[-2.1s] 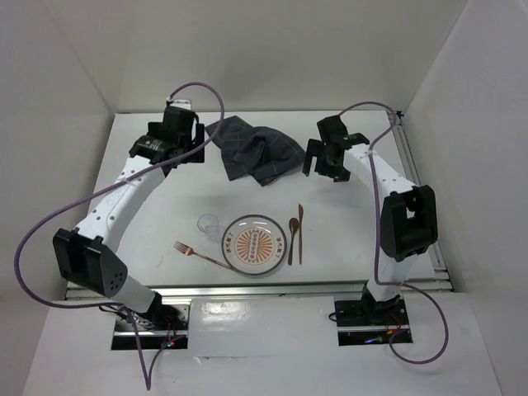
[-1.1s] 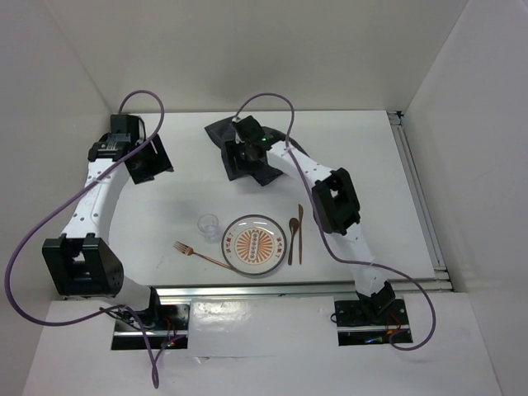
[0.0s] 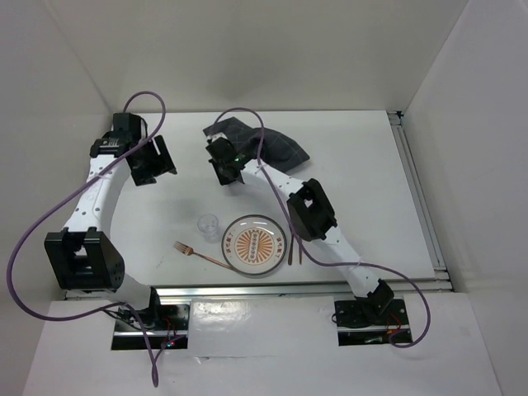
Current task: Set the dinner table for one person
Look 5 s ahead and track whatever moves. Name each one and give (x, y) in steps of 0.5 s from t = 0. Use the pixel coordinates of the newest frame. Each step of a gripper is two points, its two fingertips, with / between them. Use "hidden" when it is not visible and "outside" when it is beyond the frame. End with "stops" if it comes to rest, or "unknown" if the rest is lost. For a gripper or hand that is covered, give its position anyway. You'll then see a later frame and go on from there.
dark checked cloth placemat: (257, 150) (259, 163) (270, 169) (270, 166) (270, 155) (292, 147) (324, 156) (332, 167) stops
robot's left gripper: (155, 180)/(175, 171) (171, 175)/(189, 167) (197, 195)/(217, 190) (211, 192)/(225, 189) (215, 164)/(215, 164) (175, 108)/(175, 108) (184, 117)/(184, 117) (260, 177)/(264, 177) (279, 210)/(295, 207) (286, 207)/(297, 205) (291, 202)/(291, 202)
robot's right gripper: (226, 179)/(226, 179) (285, 143)/(285, 143) (284, 147)/(284, 147) (285, 142)/(285, 142) (299, 117)/(299, 117) (318, 89)/(318, 89) (326, 95)/(326, 95) (324, 106)/(324, 106) (330, 111)/(330, 111) (342, 112)/(342, 112) (340, 117)/(340, 117)

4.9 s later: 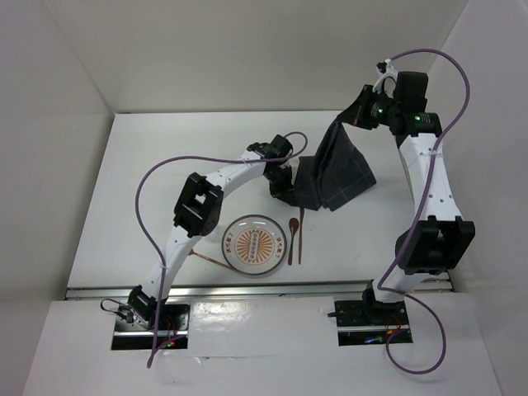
dark checked cloth placemat: (334, 170) (311, 162) (286, 143) (274, 126) (263, 122) (256, 150) (253, 167) stops
robot's left gripper: (292, 204)/(292, 204) (255, 147)/(255, 147) (198, 90)/(198, 90) (202, 79)/(202, 79) (181, 83)/(181, 83) (169, 173)/(183, 157) (204, 169)/(204, 169) (208, 181)/(208, 181) (209, 177)/(209, 177) (178, 158)/(188, 154) (153, 183)/(163, 178)
robot's right gripper: (339, 117)/(339, 117) (344, 110)/(344, 110) (349, 88)/(349, 88) (339, 65)/(339, 65) (336, 84)/(336, 84) (315, 162)/(331, 167) (311, 157)/(311, 157) (310, 176)/(310, 176) (312, 173)/(312, 173) (277, 149)/(294, 152) (207, 208)/(225, 201)

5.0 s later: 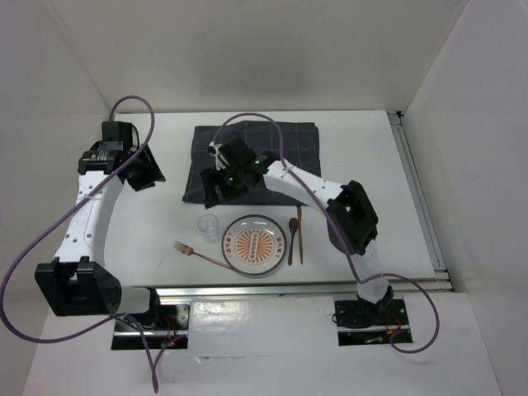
clear drinking glass: (209, 226) (209, 224) (209, 220) (270, 148) (296, 130) (301, 132) stops
copper fork: (203, 256) (203, 256) (203, 256) (203, 256) (203, 256) (203, 256) (203, 256) (203, 256) (203, 256) (207, 258) (199, 202)
robot's left gripper: (153, 183)/(163, 178) (154, 188)/(164, 183) (154, 187)/(163, 183) (150, 188)/(169, 179) (163, 196)/(186, 188) (174, 222)/(198, 215) (172, 242)/(196, 229) (183, 268)/(199, 253) (197, 259)/(207, 248) (201, 256)/(201, 256) (192, 191)/(192, 191)
robot's right gripper: (206, 207)/(225, 200) (212, 217)/(221, 213) (216, 216)/(216, 216) (269, 136)/(270, 136) (309, 129)/(309, 129) (310, 132)/(311, 133) (298, 129)/(319, 135) (303, 107)/(327, 115) (287, 139)/(311, 144) (291, 134)/(314, 139) (294, 157)/(317, 160)

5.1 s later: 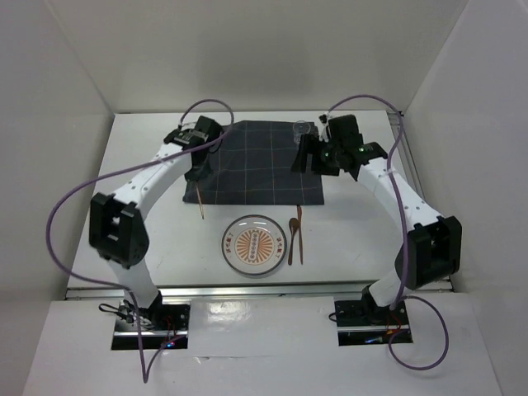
copper fork: (198, 192) (207, 167) (207, 171) stops
plate with orange sunburst: (254, 245) (254, 245) (254, 245) (254, 245) (246, 246) (238, 226) (241, 196) (248, 165) (252, 165) stops
robot's left gripper: (196, 179)/(196, 179) (206, 153)/(206, 153) (207, 163)/(209, 164) (200, 159)/(212, 159) (187, 145)/(201, 143) (180, 151)/(195, 149) (176, 155)/(192, 153) (175, 162)/(190, 160) (178, 163)/(193, 161) (180, 163)/(195, 161) (183, 166)/(197, 164)
robot's right gripper: (292, 169)/(313, 172) (287, 225)/(297, 227) (276, 232)/(292, 235) (273, 238)/(287, 240) (275, 241)/(278, 241) (268, 220)/(268, 220) (274, 168)/(274, 168) (274, 163)/(274, 163) (271, 161)/(287, 172) (295, 214)/(308, 217) (298, 247)/(306, 247)

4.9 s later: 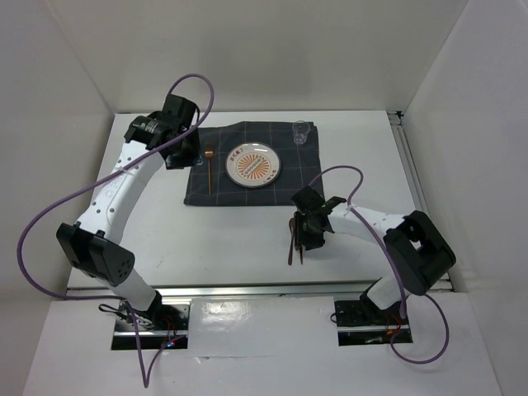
copper knife: (300, 233) (302, 227) (305, 207) (305, 173) (295, 168) stops
brown wooden spoon: (292, 240) (292, 240) (292, 240) (292, 240) (292, 240) (292, 240) (292, 240) (288, 239) (300, 202) (310, 165) (306, 167)
robot's right gripper: (296, 247)/(306, 248) (305, 246)/(305, 246) (306, 217)/(306, 217) (306, 182)/(306, 182) (297, 179)/(297, 179) (293, 175)/(303, 176) (279, 228)/(298, 228) (288, 249)/(289, 249) (304, 201)/(304, 201) (306, 171)/(306, 171) (305, 154)/(330, 159)

